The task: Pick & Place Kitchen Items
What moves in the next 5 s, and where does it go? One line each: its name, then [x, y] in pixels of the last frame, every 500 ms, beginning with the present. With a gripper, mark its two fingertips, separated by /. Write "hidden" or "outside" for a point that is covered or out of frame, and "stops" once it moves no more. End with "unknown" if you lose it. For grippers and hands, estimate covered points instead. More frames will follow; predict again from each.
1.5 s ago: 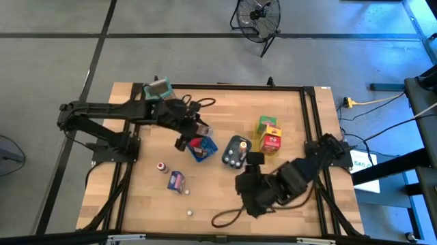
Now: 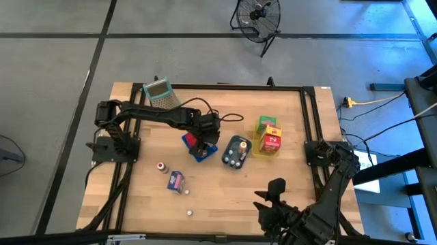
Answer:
robot's left gripper: [212, 139]/[209, 146] [212, 143]/[209, 150] [212, 145]/[209, 152] [213, 144]/[209, 153] [217, 139]/[212, 148] [208, 135]/[204, 146] [184, 145]/[180, 157] [202, 153]/[198, 165] [216, 153]/[212, 167] [214, 148]/[209, 168] [191, 144]/[196, 161]
robot's right gripper: [254, 201]/[255, 191] [254, 202]/[255, 192] [254, 202]/[255, 192] [254, 202]/[255, 192] [254, 202]/[255, 192] [254, 201]/[255, 191] [250, 197]/[252, 187] [246, 190]/[248, 180] stops

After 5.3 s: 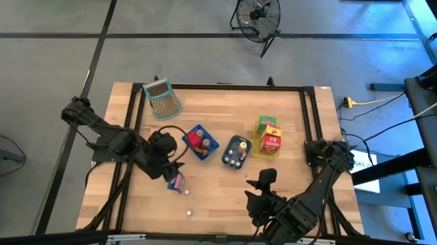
robot's left gripper: [177, 149]/[184, 164] [168, 163]/[178, 175] [165, 169]/[178, 179] [164, 172]/[178, 179] [164, 174]/[179, 180] [166, 177]/[181, 182] [167, 177]/[182, 184] [168, 178]/[182, 184] stops

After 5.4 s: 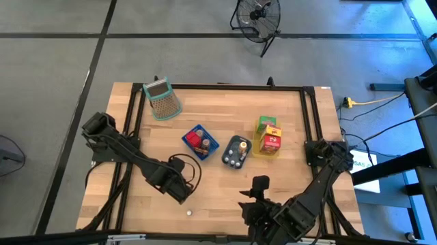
purple box: hidden hidden [186, 162] [189, 157] [189, 160] [190, 161] [191, 162] [191, 162] [192, 162] [208, 162] [234, 162]
robot's left gripper: [172, 179]/[178, 183] [168, 175]/[172, 178] [173, 159]/[176, 163] [179, 153]/[181, 158] [184, 156]/[184, 162] [187, 159]/[187, 165] [191, 160]/[190, 166] [191, 160]/[191, 166] [191, 159]/[191, 167] [193, 158]/[192, 171] [194, 155]/[193, 168]
robot's right gripper: [239, 201]/[240, 191] [236, 196]/[237, 186] [229, 183]/[230, 173] [216, 170]/[220, 158] [197, 172]/[199, 156] [193, 168]/[195, 152] [192, 167]/[193, 152] [192, 165]/[193, 156] [193, 163]/[193, 157] [206, 162]/[207, 156] [248, 163]/[248, 157]

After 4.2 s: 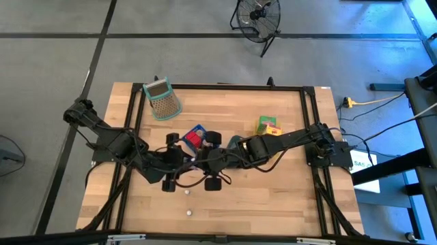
purple box: [192, 163] [218, 162] [245, 162] [270, 159] [287, 148] [281, 150] [268, 150] [266, 146] [262, 145] [260, 143] [257, 143]
robot's left gripper: [193, 159]/[192, 169] [194, 158]/[192, 171] [194, 155]/[193, 167] [194, 154]/[193, 166] [195, 147]/[195, 159] [197, 138]/[198, 150] stops
robot's right gripper: [195, 163]/[195, 157] [221, 160]/[222, 154] [261, 162]/[262, 156] [273, 159]/[274, 153] [295, 149]/[296, 143] [280, 156]/[280, 152] [269, 149]/[271, 144] [269, 146]/[270, 142] [264, 145]/[266, 141] [261, 145]/[263, 140] [258, 145]/[261, 140]

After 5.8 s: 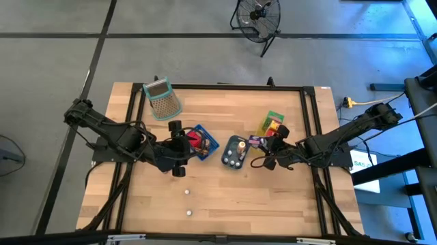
purple box: [258, 143] [259, 143] [260, 143] [260, 144] [260, 144] [260, 144] [261, 144] [263, 146] [263, 146] [265, 147] [269, 148]
robot's right gripper: [258, 146]/[262, 138] [260, 146]/[263, 138] [261, 146]/[265, 138] [262, 146]/[265, 137] [258, 143]/[261, 135] [258, 139]/[258, 138] [263, 143]/[263, 142] [263, 146]/[264, 146] [267, 148]/[267, 148] [271, 150]/[271, 149] [277, 153]/[278, 153]

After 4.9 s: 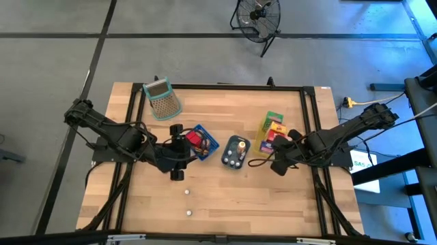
robot's left gripper: [197, 146]/[197, 157] [197, 146]/[197, 157] [197, 146]/[197, 157] [197, 147]/[197, 158] [196, 147]/[197, 159] [189, 156]/[189, 167] [188, 159]/[187, 170] [163, 157]/[164, 168] [153, 160]/[154, 171] [153, 159]/[154, 169] [148, 164]/[150, 173]
robot's right gripper: [276, 153]/[276, 153] [279, 154]/[279, 153] [278, 154]/[278, 153] [278, 155]/[279, 154] [270, 175]/[270, 174] [252, 174]/[252, 173] [236, 175]/[236, 169] [226, 174]/[226, 162] stops

